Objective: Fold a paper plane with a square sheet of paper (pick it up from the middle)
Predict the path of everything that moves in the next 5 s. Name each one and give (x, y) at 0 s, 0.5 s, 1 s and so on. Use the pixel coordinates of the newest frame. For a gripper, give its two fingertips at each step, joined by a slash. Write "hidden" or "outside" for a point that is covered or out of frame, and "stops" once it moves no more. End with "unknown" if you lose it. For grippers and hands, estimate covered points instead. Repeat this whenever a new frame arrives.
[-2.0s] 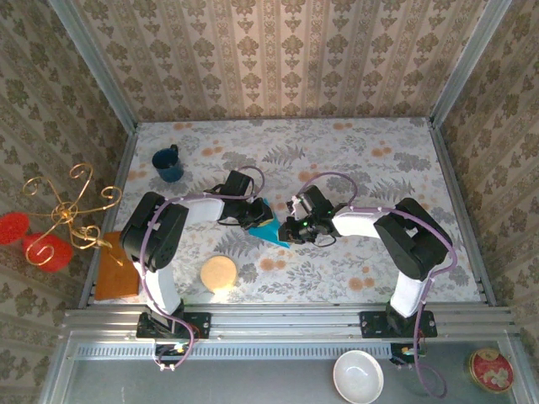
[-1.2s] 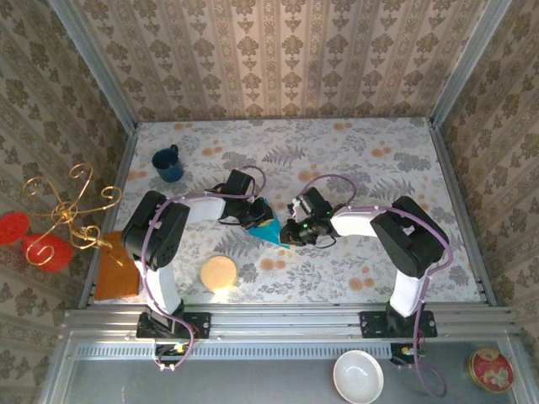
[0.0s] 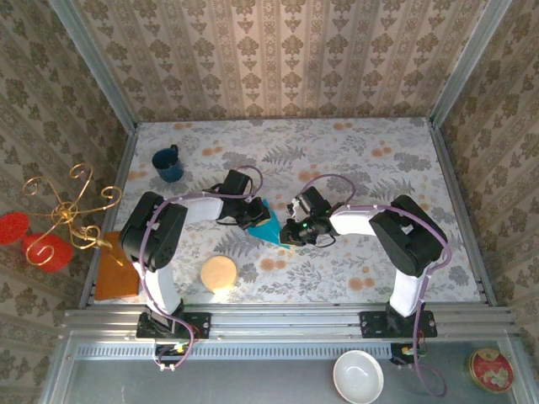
robot's left gripper: (267, 219)/(269, 218) (265, 221)/(267, 220) (264, 222)/(266, 221) (264, 222)/(265, 221) (263, 223)/(265, 221) (263, 222)/(265, 221) (263, 222)/(265, 221) (263, 218)/(265, 218) (272, 222)/(273, 222) (271, 227)/(273, 227) (255, 215)/(256, 215)
robot's right gripper: (281, 241)/(284, 241) (281, 241)/(284, 241) (273, 227)/(275, 228) (275, 235)/(276, 236) (278, 240)/(279, 240) (293, 252)/(294, 252) (278, 235)/(279, 235) (280, 238)/(281, 238) stops

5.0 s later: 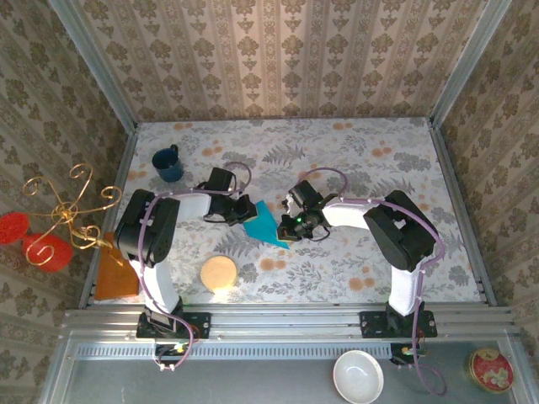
blue folded paper: (260, 222) (260, 222) (260, 222) (260, 222) (260, 222) (260, 222) (260, 222) (258, 221) (256, 216) (257, 209) (259, 203)
robot's left gripper: (255, 215)/(256, 215) (245, 208)/(246, 208) (237, 197)/(239, 197) (265, 210)/(267, 210) (265, 218)/(265, 218) (264, 218)/(265, 218) (264, 219)/(264, 219) (264, 218)/(264, 218) (251, 204)/(257, 201) (239, 217)/(249, 210) (238, 210)/(248, 201)
robot's right gripper: (281, 239)/(282, 239) (281, 238)/(281, 238) (281, 238)/(282, 238) (281, 237)/(281, 237) (283, 231)/(285, 231) (276, 232)/(276, 232) (286, 238)/(286, 238) (298, 246)/(298, 246) (279, 219)/(285, 221) (269, 212)/(274, 213) (268, 208)/(268, 208)

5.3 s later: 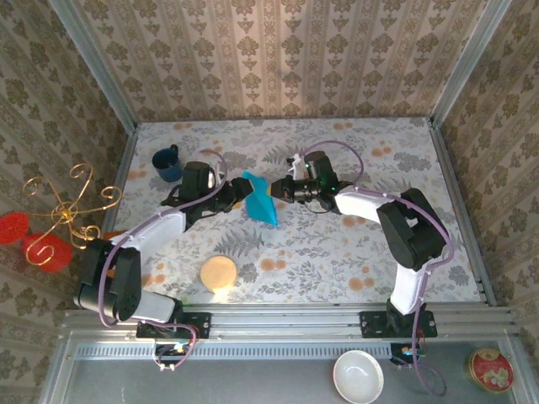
blue folded paper: (259, 199) (260, 184) (261, 173) (263, 171) (262, 172) (262, 173) (241, 190) (250, 200) (253, 202) (256, 203) (259, 205)
robot's left gripper: (244, 197)/(253, 189) (258, 190)/(266, 183) (269, 183)/(273, 180) (270, 181)/(273, 179) (270, 184)/(271, 183) (264, 186)/(267, 187) (246, 203)/(248, 204) (249, 210)/(253, 213) (265, 213)/(274, 217) (246, 204)/(261, 203) (243, 209)/(257, 207)
robot's right gripper: (268, 191)/(268, 191) (272, 175)/(272, 175) (273, 167)/(273, 168) (276, 165)/(276, 166) (288, 168)/(290, 174) (311, 170)/(320, 175) (326, 181)/(337, 187) (329, 183)/(339, 189) (330, 182)/(340, 189) (328, 183)/(339, 191) (326, 185)/(337, 193)

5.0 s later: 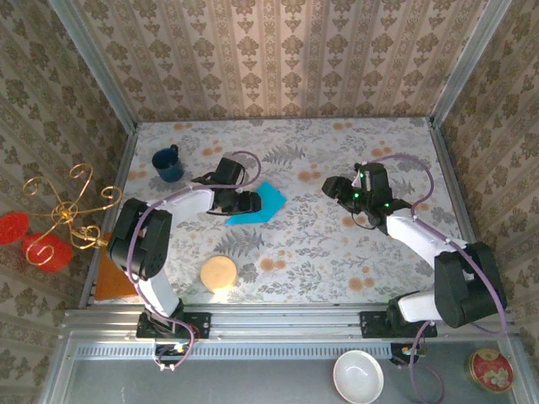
blue folded paper: (259, 205) (265, 209) (276, 213) (275, 212) (275, 211) (274, 211) (273, 211) (273, 211) (275, 210) (287, 205) (295, 206)
robot's left gripper: (243, 209)/(257, 207) (249, 215)/(262, 212) (261, 222)/(269, 217) (261, 221)/(267, 215) (261, 221)/(267, 214) (261, 221)/(268, 213) (259, 221)/(267, 213) (259, 221)/(267, 213) (259, 221)/(267, 213) (268, 214)/(282, 212) (279, 218)/(292, 228)
robot's right gripper: (326, 185)/(337, 193) (312, 196)/(324, 205) (289, 224)/(298, 232) (285, 219)/(292, 226) (283, 216)/(289, 222) (280, 213)/(282, 216) (281, 216)/(286, 222) (279, 214)/(282, 218) (282, 218)/(282, 219) (295, 210)/(296, 210) (303, 212)/(303, 213)

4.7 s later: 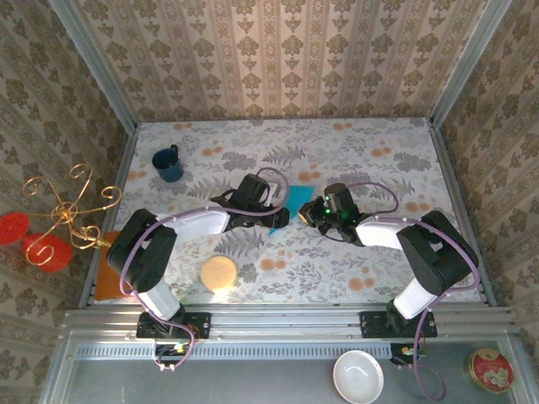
robot's left gripper: (273, 215)/(287, 218) (280, 217)/(291, 228) (285, 217)/(293, 228) (287, 220)/(291, 225) (288, 222)/(290, 224) (286, 224)/(287, 225) (287, 224)/(287, 224) (288, 226)/(288, 225) (288, 227)/(289, 226) (286, 227)/(289, 226) (280, 230)/(285, 229)
robot's right gripper: (300, 210)/(301, 211) (303, 213)/(303, 213) (303, 212)/(304, 213) (303, 212)/(305, 216) (314, 205)/(321, 218) (320, 207)/(333, 218) (311, 213)/(325, 222) (298, 210)/(313, 216) (297, 213)/(311, 219) stops

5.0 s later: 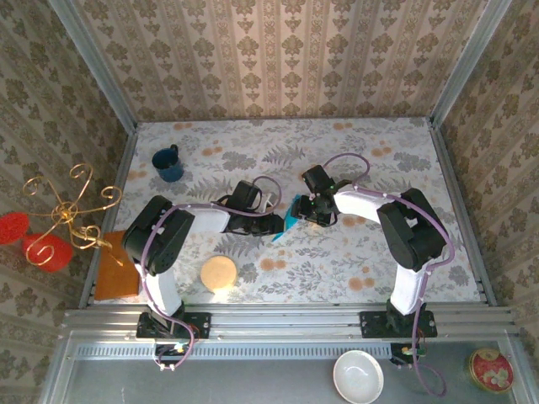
robot's left gripper: (280, 230)/(285, 229) (279, 230)/(282, 230) (279, 230)/(281, 230) (279, 230)/(281, 230) (279, 230)/(281, 230) (279, 230)/(281, 230) (279, 230)/(281, 230) (279, 231)/(281, 230) (274, 232)/(277, 232) (273, 235)/(275, 234) (274, 238)/(276, 238)
robot's right gripper: (298, 215)/(312, 219) (297, 214)/(312, 219) (296, 213)/(312, 218) (297, 210)/(308, 214) (286, 211)/(291, 213) (287, 214)/(292, 216) stops

